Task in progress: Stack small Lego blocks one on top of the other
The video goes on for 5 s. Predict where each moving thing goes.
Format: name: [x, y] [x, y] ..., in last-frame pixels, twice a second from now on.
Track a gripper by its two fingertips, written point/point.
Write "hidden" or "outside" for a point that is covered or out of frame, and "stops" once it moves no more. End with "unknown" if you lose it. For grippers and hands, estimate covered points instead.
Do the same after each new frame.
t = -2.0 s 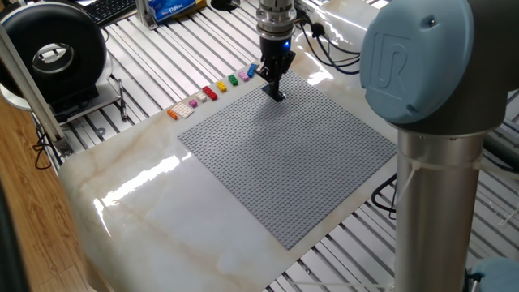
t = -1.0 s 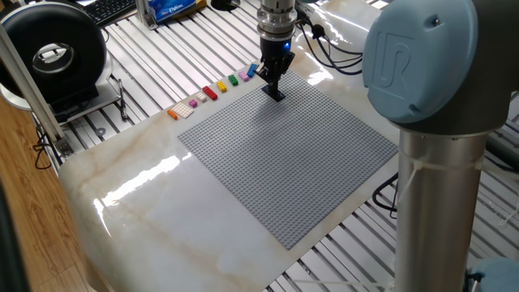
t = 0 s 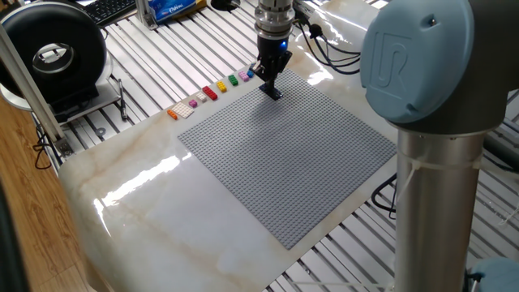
gripper: [268, 88]/[269, 88] [268, 89]/[268, 89] [267, 91]/[268, 91] [266, 91]/[266, 91] [270, 90]/[270, 90] [272, 91]/[272, 91] [271, 92]/[271, 92] [273, 92]/[273, 92] [276, 89]/[276, 89] [282, 79]/[283, 79] [284, 66]/[284, 66]

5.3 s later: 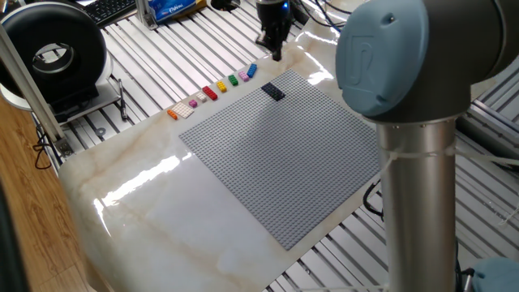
gripper: [277, 60]/[277, 60] [257, 55]/[258, 54] [253, 52]/[254, 52] [248, 49]/[248, 49] [243, 50]/[244, 50] [239, 47]/[239, 47] [235, 45]/[242, 46] [235, 47]/[247, 49] [238, 53]/[251, 54] [242, 58]/[257, 59] [243, 60]/[259, 60]

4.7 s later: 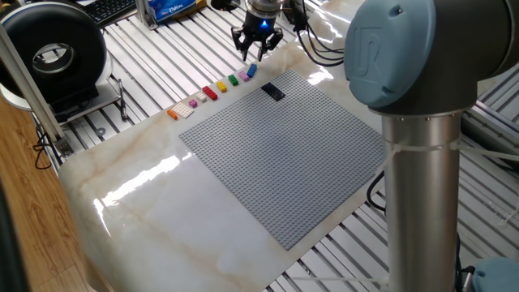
gripper: [243, 59]/[258, 59] [242, 60]/[258, 61] [242, 63]/[257, 64] [243, 65]/[259, 65] [245, 66]/[261, 66] [245, 67]/[260, 67] [244, 68]/[260, 68] [245, 69]/[260, 69] [245, 69]/[259, 69] [250, 71]/[254, 71] [253, 71]/[254, 71]

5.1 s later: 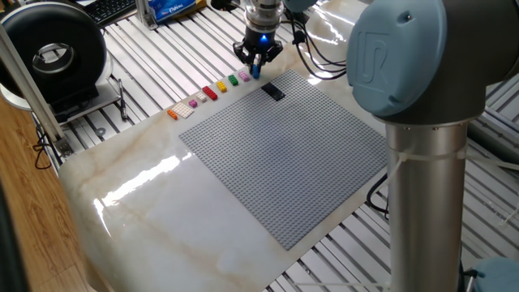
blue Lego brick: [255, 71] [255, 67] [259, 60] [262, 64] [267, 73] [271, 82] [275, 90] stops
gripper: [253, 71]/[253, 71] [252, 65]/[253, 65] [255, 60]/[256, 60] [259, 66]/[259, 66] [264, 76]/[265, 76] [267, 85]/[268, 85] [270, 89]/[270, 89] [272, 89]/[272, 89] [271, 90]/[271, 90] [268, 89]/[268, 89] [264, 89]/[265, 89]

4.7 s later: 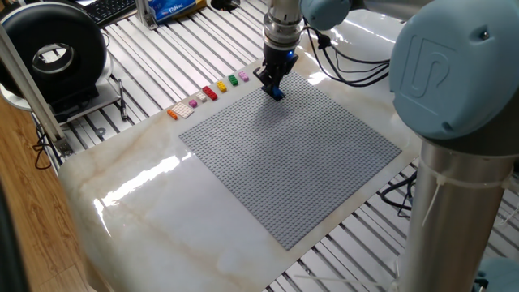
gripper: [266, 89]/[266, 89] [263, 89]/[264, 89] [261, 88]/[262, 88] [261, 88]/[263, 88] [262, 89]/[263, 89] [268, 89]/[269, 89] [274, 90]/[274, 90] [277, 92]/[277, 92] [272, 90]/[272, 90] [268, 87]/[268, 87] [260, 87]/[261, 87]

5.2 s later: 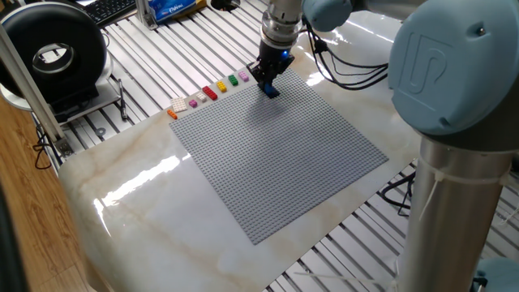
gripper: [260, 87]/[260, 87] [257, 87]/[257, 87] [265, 80]/[265, 79] [262, 77]/[262, 77] [265, 77]/[265, 77] [266, 82]/[267, 81] [264, 85]/[267, 84] [260, 87]/[268, 84] stops

